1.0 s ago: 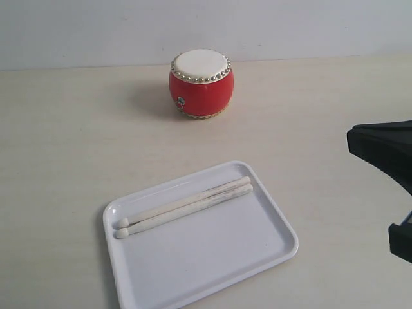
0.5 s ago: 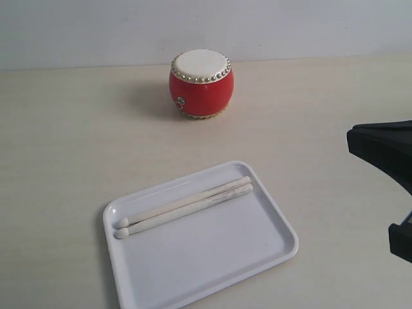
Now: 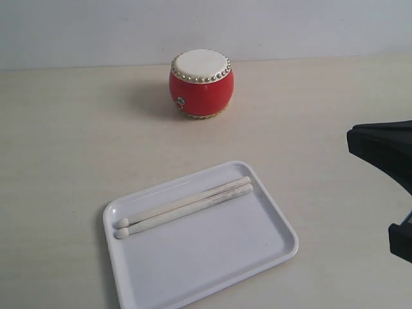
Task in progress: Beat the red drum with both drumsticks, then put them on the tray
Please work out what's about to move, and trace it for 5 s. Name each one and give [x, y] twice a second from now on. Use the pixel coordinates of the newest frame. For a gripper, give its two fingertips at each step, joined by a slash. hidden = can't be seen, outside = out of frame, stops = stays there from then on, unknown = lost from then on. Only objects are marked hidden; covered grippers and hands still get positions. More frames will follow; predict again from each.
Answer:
robot's right gripper: [349, 141]/[350, 140] [349, 140]/[350, 140] [350, 137]/[350, 136] outside outside outside outside outside outside stops

